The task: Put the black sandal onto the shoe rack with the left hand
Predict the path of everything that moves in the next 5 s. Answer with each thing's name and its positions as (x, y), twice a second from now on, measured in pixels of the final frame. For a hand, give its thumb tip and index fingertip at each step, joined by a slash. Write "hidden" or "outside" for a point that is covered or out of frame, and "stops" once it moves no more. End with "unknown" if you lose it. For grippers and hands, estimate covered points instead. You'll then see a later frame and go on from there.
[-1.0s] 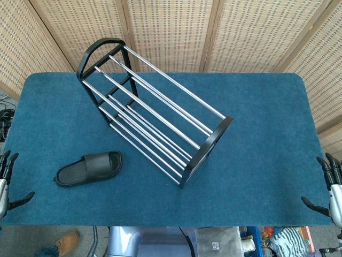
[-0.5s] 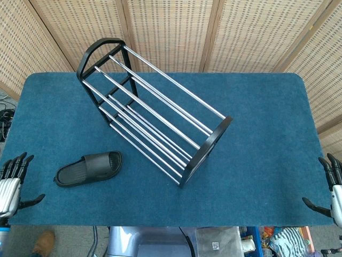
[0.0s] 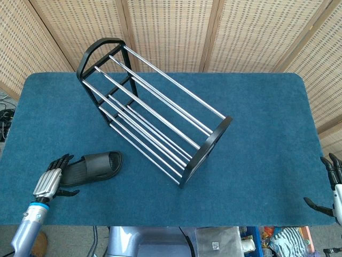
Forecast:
black sandal: (88, 169) (88, 169) (89, 166) (85, 163) (75, 161) (75, 149) (93, 129) (118, 116) (126, 111) (126, 109) (128, 114)
left robot hand: (79, 191)/(73, 156) (88, 186)/(83, 153) (89, 182)/(86, 153) (84, 179)/(80, 151) (74, 179)/(70, 149) (74, 167)/(70, 133) (92, 148)/(87, 113) (118, 134)/(112, 101) (126, 129)/(120, 96) (130, 127)/(120, 90) (130, 133)/(124, 96)

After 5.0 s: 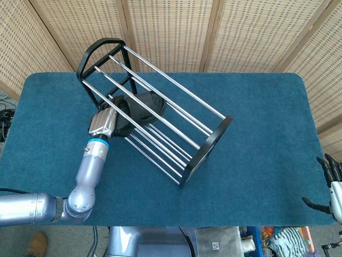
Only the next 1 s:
left robot hand: (130, 133)/(124, 96) (128, 138)/(121, 98) (116, 144)/(106, 105)

